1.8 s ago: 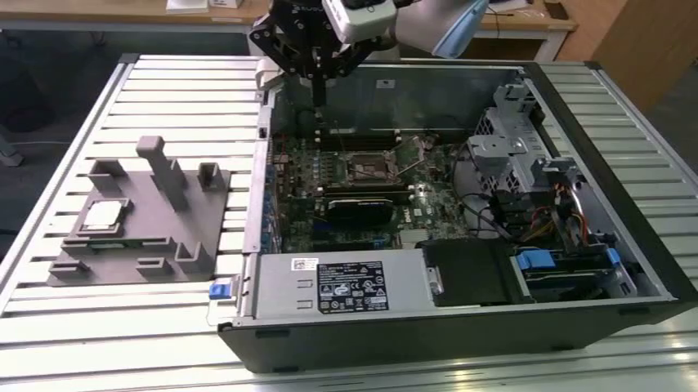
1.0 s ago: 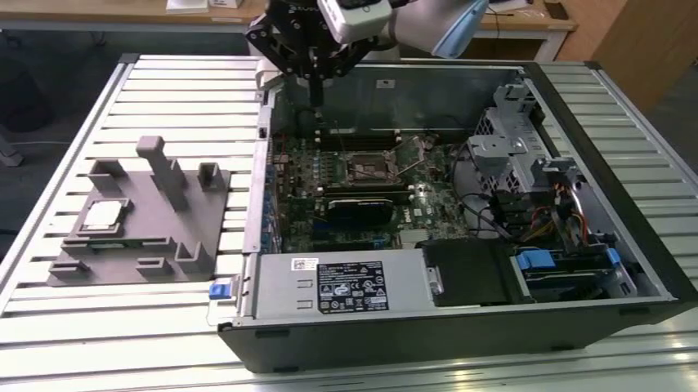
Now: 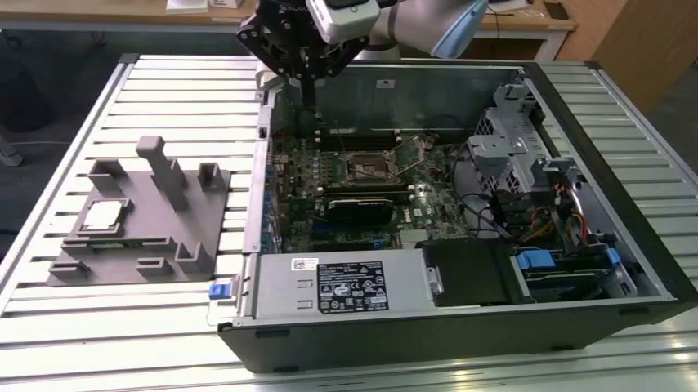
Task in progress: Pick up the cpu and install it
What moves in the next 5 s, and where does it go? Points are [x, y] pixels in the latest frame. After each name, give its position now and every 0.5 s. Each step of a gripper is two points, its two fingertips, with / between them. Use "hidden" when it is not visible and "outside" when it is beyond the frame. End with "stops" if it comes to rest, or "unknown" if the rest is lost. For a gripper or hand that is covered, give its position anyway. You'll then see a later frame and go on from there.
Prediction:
gripper: [311, 110]/[310, 110] [308, 110]/[307, 110] [304, 110]/[303, 110] [299, 111]/[299, 111] [296, 111]/[295, 111] [293, 111]/[292, 111] [289, 111]/[288, 111] [284, 112]/[284, 112] [279, 112]/[279, 112] [274, 112]/[273, 112] [269, 112]/[269, 112]

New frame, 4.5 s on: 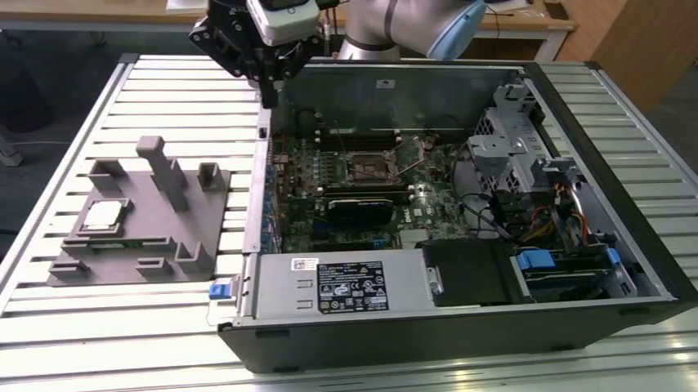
gripper: [274, 112]/[273, 112] [269, 112]/[269, 112] [266, 113]/[265, 113] [262, 113]/[262, 113] [258, 113]/[257, 113] [252, 114]/[252, 114] [248, 114]/[248, 114] [244, 115]/[244, 115] [240, 115]/[239, 115] [235, 116]/[235, 116] [231, 116]/[230, 116]

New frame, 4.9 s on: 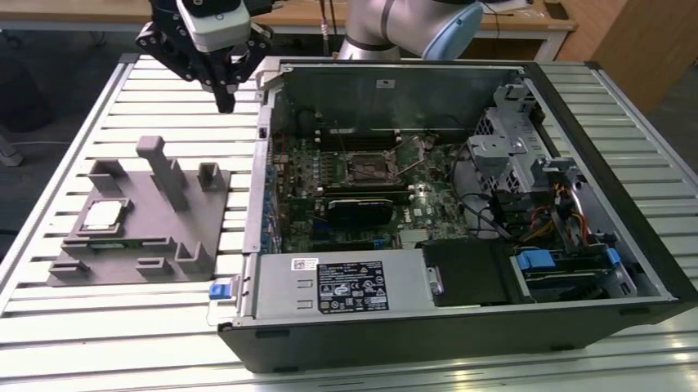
gripper: [232, 116]/[231, 116] [227, 117]/[227, 117] [223, 117]/[222, 117] [219, 117]/[219, 117] [215, 118]/[215, 118] [212, 118]/[211, 118] [209, 119]/[208, 119] [205, 119]/[204, 119] [201, 120]/[201, 120] [198, 120]/[197, 120] [194, 120]/[193, 120]

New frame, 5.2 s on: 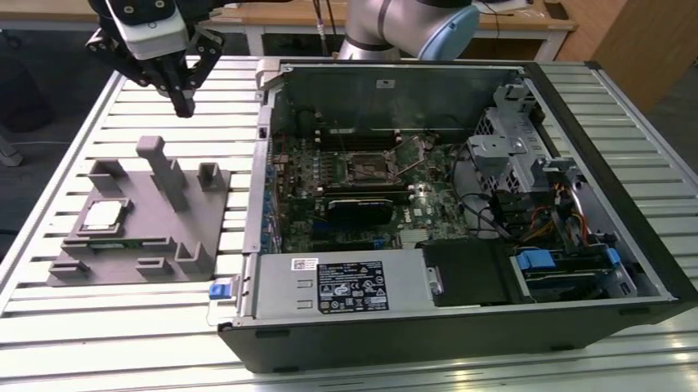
gripper: [192, 121]/[192, 121] [188, 121]/[188, 121] [184, 122]/[184, 122] [181, 122]/[180, 122] [177, 123]/[177, 123] [174, 123]/[174, 123] [169, 124]/[169, 124] [162, 124]/[161, 124] [154, 125]/[153, 125] [143, 126]/[143, 126] [137, 126]/[136, 126]

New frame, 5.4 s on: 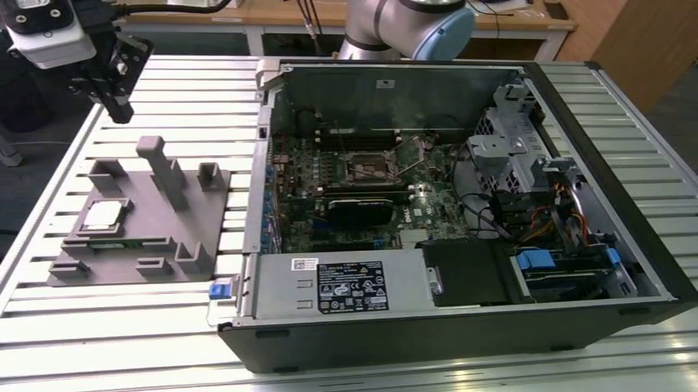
gripper: [131, 127]/[131, 127] [121, 128]/[121, 128] [106, 130]/[105, 130] [92, 131]/[91, 131] [80, 131]/[79, 131] [67, 133]/[66, 132] [56, 133]/[56, 133] [48, 135]/[47, 135] [42, 136]/[42, 136] stops

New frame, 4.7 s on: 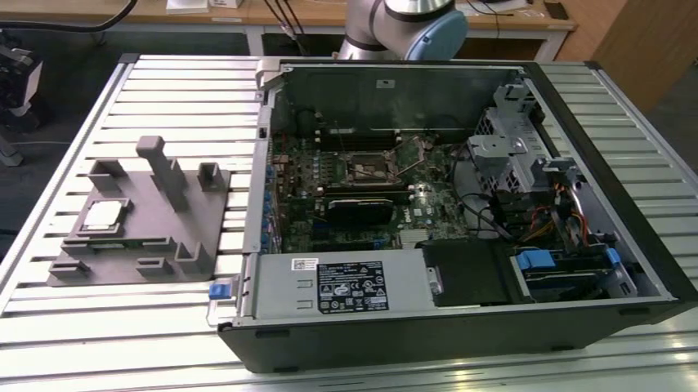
gripper: [39, 138]/[38, 138] [38, 139]/[38, 139] [39, 140]/[38, 140] [39, 142]/[39, 142] [40, 143]/[39, 143] [40, 144]/[39, 144] [40, 145]/[40, 145] [42, 148]/[42, 148] [45, 152]/[45, 152] stops

